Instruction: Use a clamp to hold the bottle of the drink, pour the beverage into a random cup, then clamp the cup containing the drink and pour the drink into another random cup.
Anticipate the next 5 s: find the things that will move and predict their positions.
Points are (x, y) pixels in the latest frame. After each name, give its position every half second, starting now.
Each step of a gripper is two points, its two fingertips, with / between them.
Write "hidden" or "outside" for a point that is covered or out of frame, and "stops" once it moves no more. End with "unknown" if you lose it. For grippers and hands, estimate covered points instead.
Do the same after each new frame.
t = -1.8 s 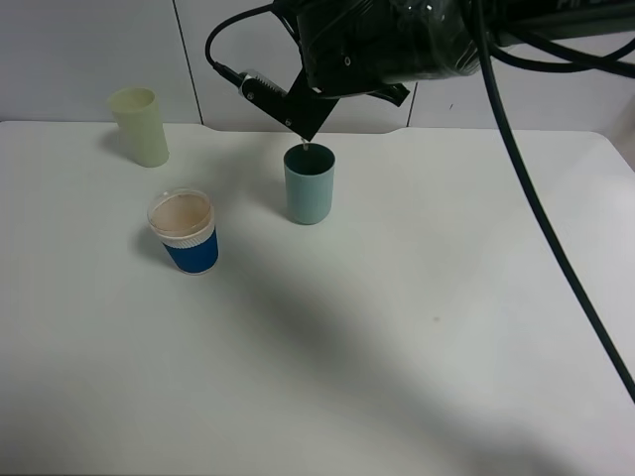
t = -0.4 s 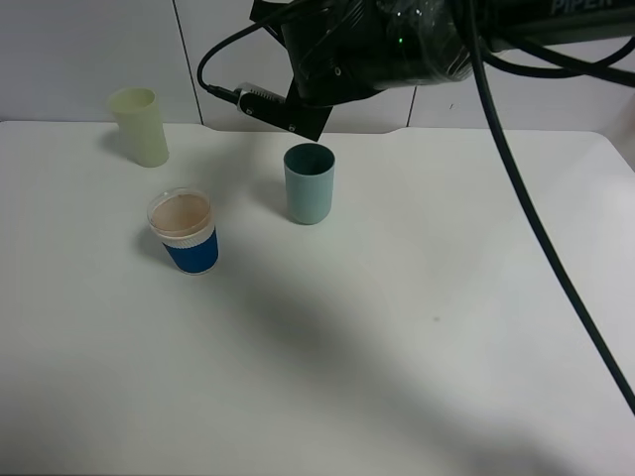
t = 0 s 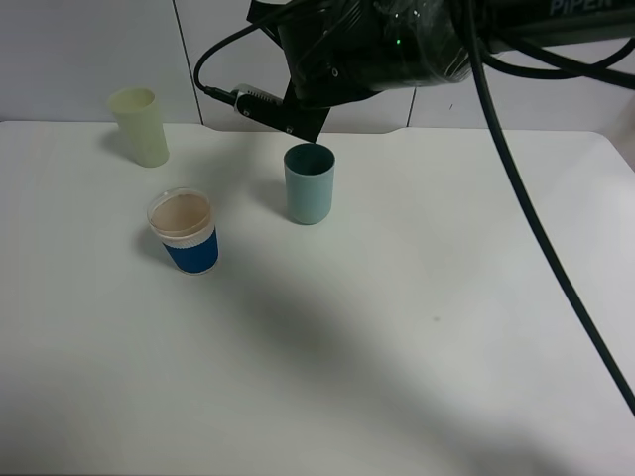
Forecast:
clear bottle with pink label: hidden hidden hidden (359, 97) (361, 100) (366, 95) (388, 88) (400, 96) (431, 135) (433, 148) (430, 134)
right gripper: (379, 77)/(319, 65) (401, 102)/(337, 71) (405, 121)/(347, 73) (393, 137)/(354, 76) (369, 155)/(363, 80) (340, 150)/(376, 81) (349, 131)/(403, 76) (359, 128)/(417, 87) (396, 162)/(450, 129) (405, 177)/(454, 148) (408, 166)/(451, 142)

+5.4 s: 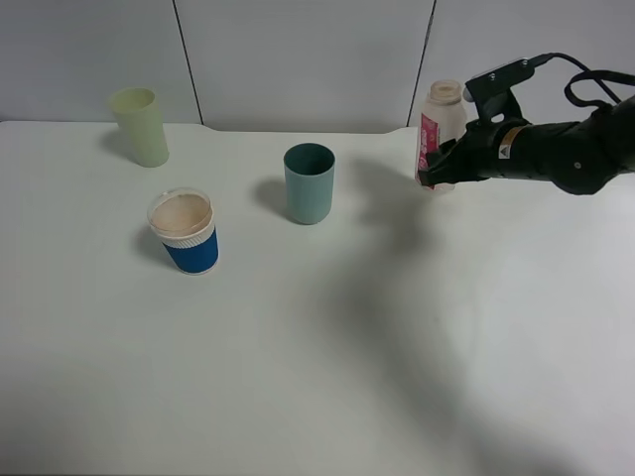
clear bottle with pink label: (440, 137) (456, 127) (449, 152) (453, 152) stops
right gripper: (422, 178)/(456, 148) (432, 174)/(461, 142) (426, 192)/(456, 164) (426, 191)/(457, 164) (427, 189)/(458, 164) (428, 188)/(457, 163) (431, 183)/(452, 158) (438, 172)/(445, 149) (447, 156)/(451, 131) (465, 113)/(463, 87) (484, 96)/(476, 70)

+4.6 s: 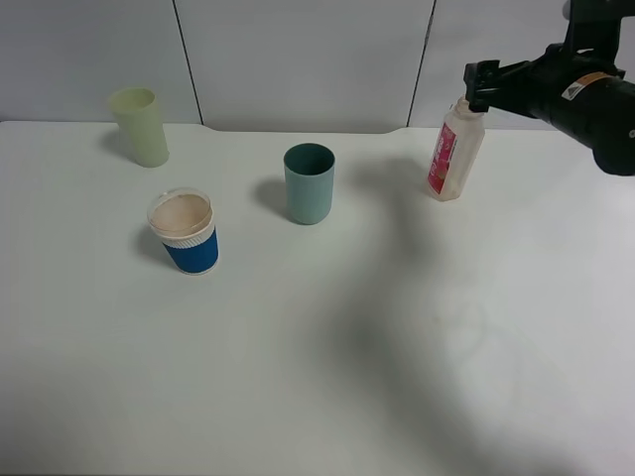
right gripper: (471, 101)/(468, 72) (489, 94)/(479, 70) (515, 95)/(498, 73) (600, 74)/(566, 45) outside outside outside outside outside outside outside

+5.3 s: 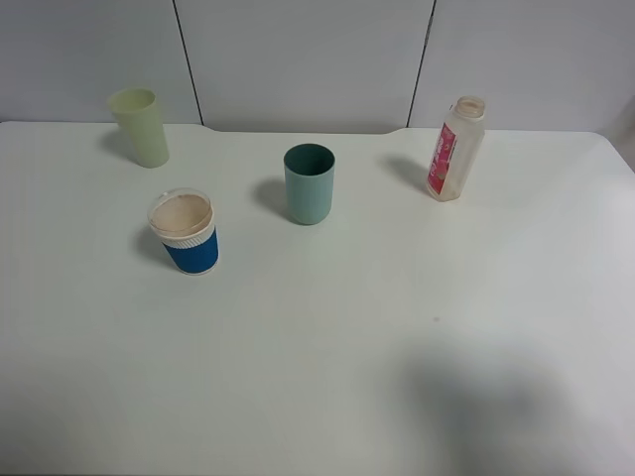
left gripper: outside outside outside outside outside outside (92, 230)/(22, 206) (156, 254)/(95, 211) (272, 259)/(195, 210) (312, 248)/(233, 204) (337, 233)/(259, 196)

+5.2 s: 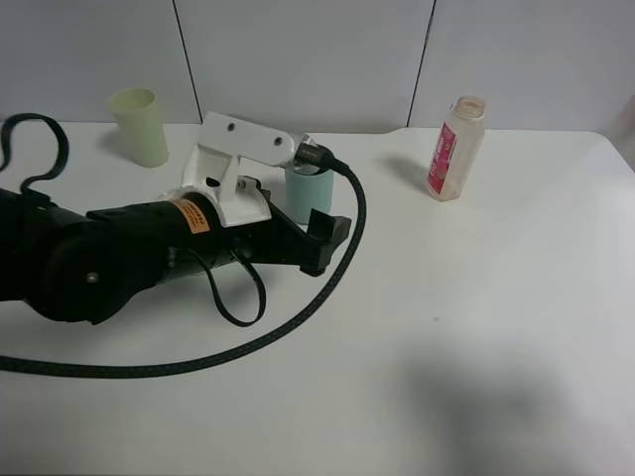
left gripper: (347, 227)/(270, 193) (367, 222)/(295, 189) (346, 215)/(281, 185) (337, 225)/(273, 195) (340, 218)/(273, 191) (353, 212)/(285, 186) (353, 209)/(282, 189) (366, 213)/(291, 197) (385, 224)/(307, 208) (384, 226)/(307, 210) (367, 223)/(293, 207)

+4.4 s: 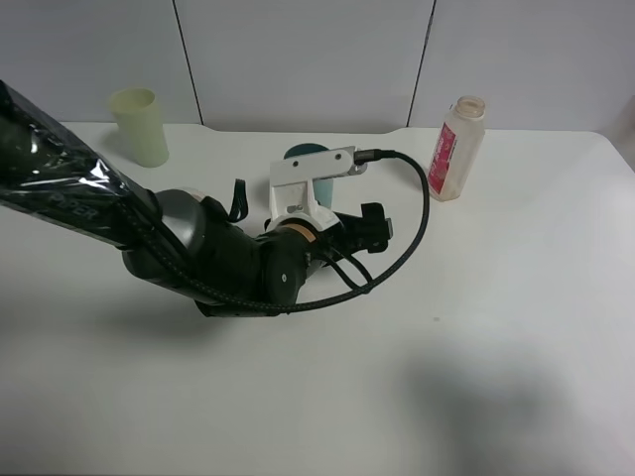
teal cup: (309, 183) (309, 183) (309, 183) (309, 183) (309, 183) (309, 183) (311, 183) (313, 182) (318, 176) (322, 146) (291, 104)
left gripper: (388, 227)/(311, 211) (369, 222)/(294, 206) (360, 227)/(288, 208) (349, 226)/(279, 203) (344, 221)/(277, 197) (349, 217)/(282, 192) (348, 209)/(285, 186) (345, 200)/(289, 180) (348, 190)/(294, 172) (352, 163)/(299, 143) (320, 128)/(270, 106)

